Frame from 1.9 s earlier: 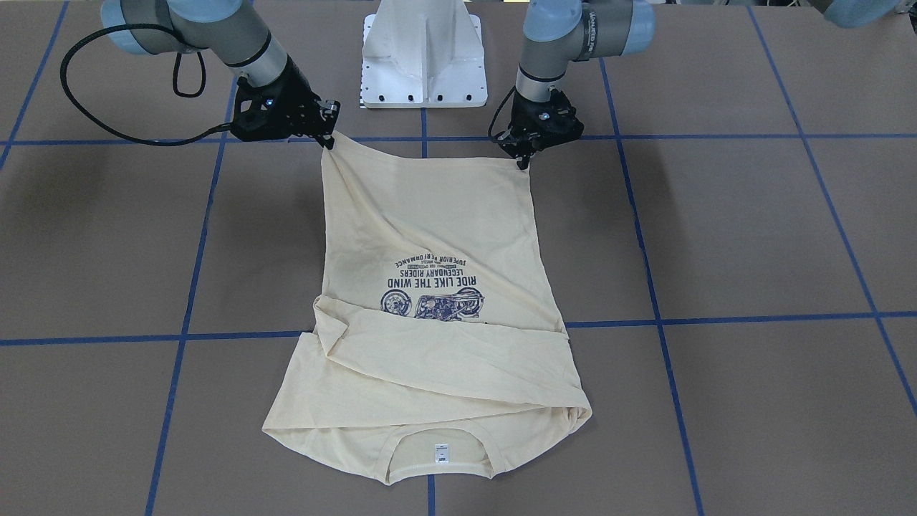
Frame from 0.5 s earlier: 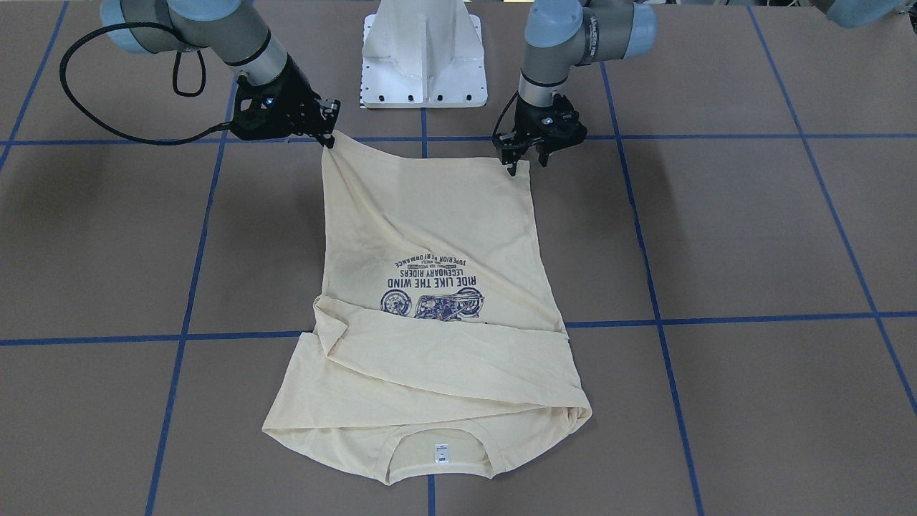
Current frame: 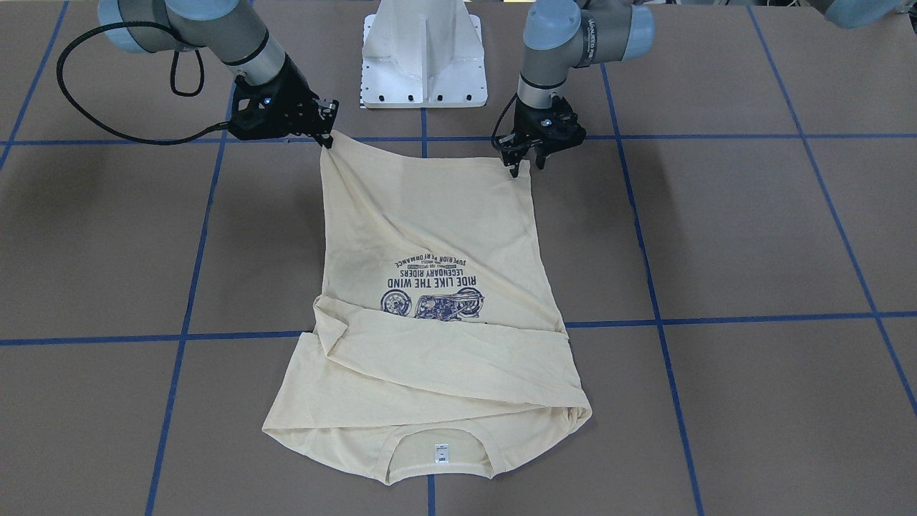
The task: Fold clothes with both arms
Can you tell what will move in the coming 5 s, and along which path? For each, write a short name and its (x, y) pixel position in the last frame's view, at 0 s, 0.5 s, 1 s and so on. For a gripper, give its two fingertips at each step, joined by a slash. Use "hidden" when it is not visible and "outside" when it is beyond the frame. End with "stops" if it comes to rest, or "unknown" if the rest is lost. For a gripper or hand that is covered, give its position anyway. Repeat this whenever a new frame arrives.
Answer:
cream printed T-shirt: (428, 320) (428, 318) (428, 317) (423, 309) (415, 294) (412, 277) (411, 278) (413, 298) (414, 306) (415, 315) (415, 323)
robot's left gripper: (537, 169)/(514, 175) (530, 170)/(517, 174) (521, 170)/(520, 170) (520, 154)/(520, 154) (512, 112)/(511, 112) (506, 101)/(506, 101) (518, 132)/(517, 132) (549, 179)/(548, 180) (549, 249)/(548, 249) (547, 278)/(546, 278) (548, 297)/(547, 297)
robot's right gripper: (330, 146)/(329, 146) (327, 146)/(326, 147) (325, 146)/(324, 146) (310, 140)/(309, 140) (303, 118)/(302, 118) (298, 117)/(297, 117) (296, 164)/(296, 164) (281, 206)/(280, 206) (273, 252)/(272, 252) (282, 294)/(281, 294) (286, 326)/(285, 326)

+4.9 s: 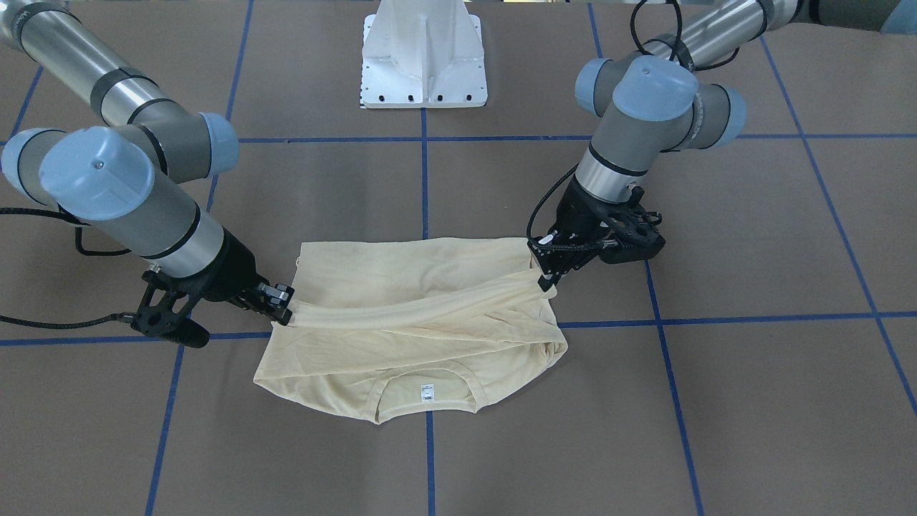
robot's left gripper: (547, 295)/(546, 295) (565, 317)/(565, 318) (557, 325)/(556, 326) (541, 331)/(540, 331) (542, 334)/(542, 335) (552, 344)/(551, 345) (546, 348)/(546, 348) (537, 346)/(536, 347) (556, 334)/(520, 349) (553, 313)/(510, 328) (554, 297)/(512, 311)
robot's right gripper: (287, 325)/(286, 325) (283, 333)/(282, 332) (279, 344)/(278, 344) (282, 352)/(281, 352) (287, 355)/(286, 355) (286, 363)/(285, 363) (289, 366)/(288, 366) (301, 363)/(299, 362) (313, 369)/(283, 362) (324, 328)/(276, 320) (334, 283)/(291, 275)

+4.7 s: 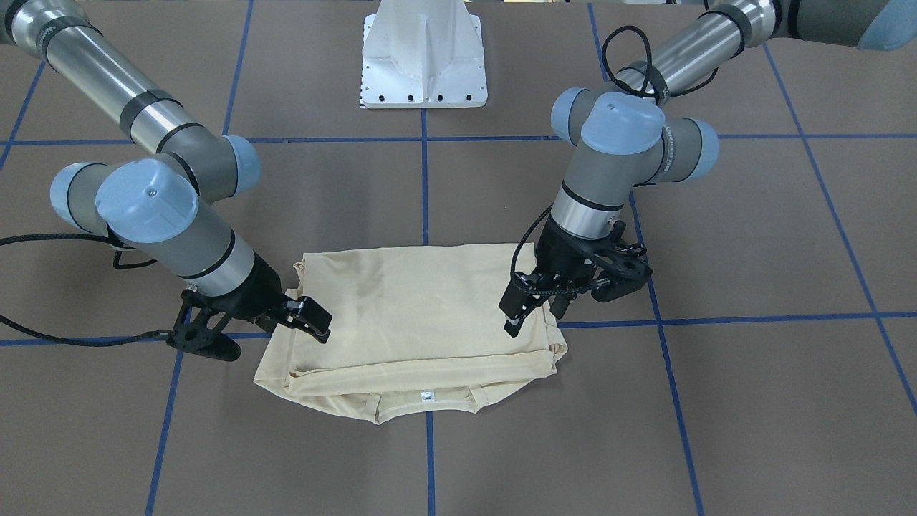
cream printed T-shirt: (415, 325) (415, 325) (416, 325) (416, 323) (417, 320) (422, 282) (425, 243) (425, 218) (433, 216) stops
robot's left gripper: (553, 305)/(510, 320) (554, 295)/(511, 309) (554, 295)/(511, 308) (553, 294)/(510, 307) (554, 293)/(511, 307) (558, 285)/(515, 300) (567, 273)/(524, 286) (566, 268)/(524, 281) (556, 240)/(515, 247) (557, 227)/(520, 232) (561, 240)/(525, 248)
robot's right gripper: (323, 307)/(277, 299) (337, 279)/(295, 270) (338, 277)/(298, 269) (325, 276)/(308, 272) (324, 264)/(322, 263) (363, 207)/(361, 207) (403, 138)/(401, 138) (422, 108)/(411, 106) (423, 134)/(384, 129) (406, 162)/(366, 157) (401, 172)/(360, 167)

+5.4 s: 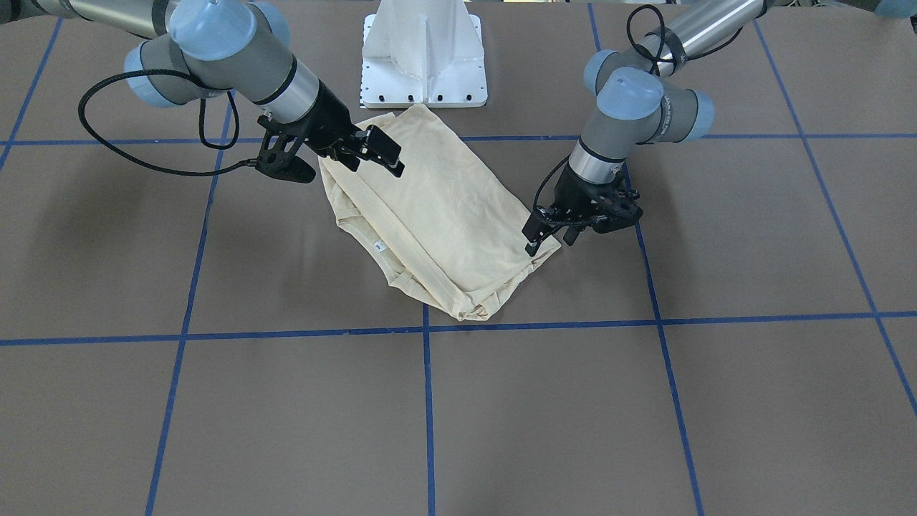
cream printed T-shirt: (433, 216) (433, 216) (433, 216) (431, 217) (429, 218) (430, 239) (432, 262) (439, 287) (451, 307) (459, 314) (461, 317)
robot's left gripper: (565, 245)/(530, 254) (564, 248)/(533, 257) (558, 248)/(531, 256) (540, 252)/(539, 252) (525, 251)/(524, 252) (508, 294)/(507, 294) (492, 340)/(491, 341) (505, 389)/(505, 390) (528, 407)/(527, 408) (560, 380)/(539, 388) (609, 309)/(569, 316)
robot's right gripper: (400, 173)/(359, 168) (398, 174)/(357, 170) (396, 175)/(355, 170) (393, 175)/(353, 170) (384, 176)/(344, 171) (374, 179)/(334, 174) (369, 183)/(330, 177) (363, 187)/(324, 180) (361, 189)/(322, 181) (369, 189)/(327, 187) (401, 193)/(352, 198)

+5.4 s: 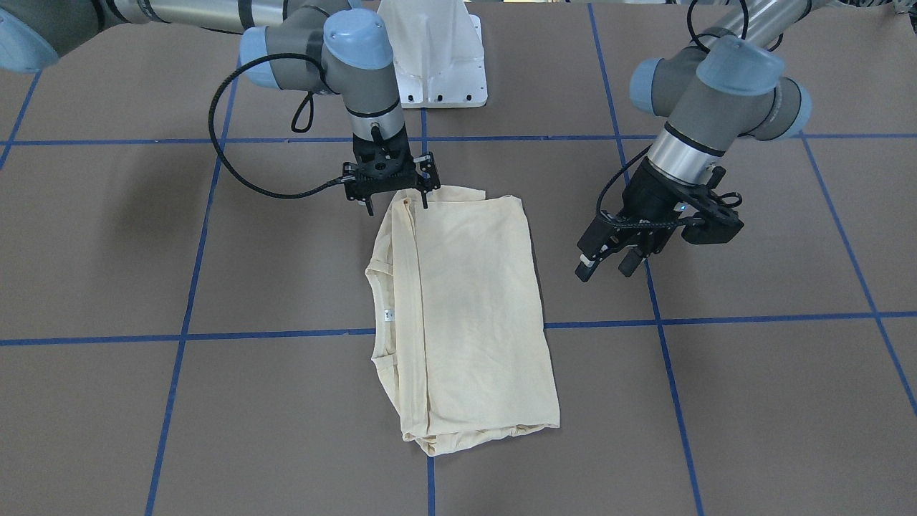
robot's right gripper: (421, 205)/(372, 212) (420, 222)/(373, 229) (412, 220)/(366, 226) (413, 220)/(367, 226) (402, 226)/(356, 233) (369, 233)/(321, 239) (379, 239)/(328, 249) (413, 287)/(362, 300) (427, 318)/(381, 331) (419, 328)/(377, 340) (409, 334)/(366, 346)

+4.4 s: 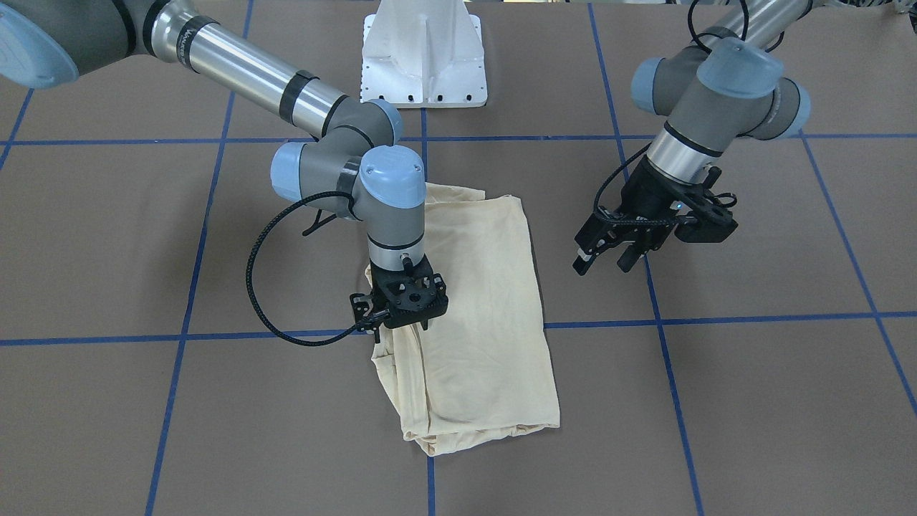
robot's right gripper: (422, 327)/(379, 339) (412, 331)/(370, 343) (383, 348)/(339, 360) (332, 357)/(287, 372) (353, 366)/(304, 384) (396, 387)/(344, 405) (415, 396)/(362, 415) (409, 397)/(357, 415) (387, 411)/(333, 427) (328, 449)/(267, 465) (322, 428)/(257, 447)

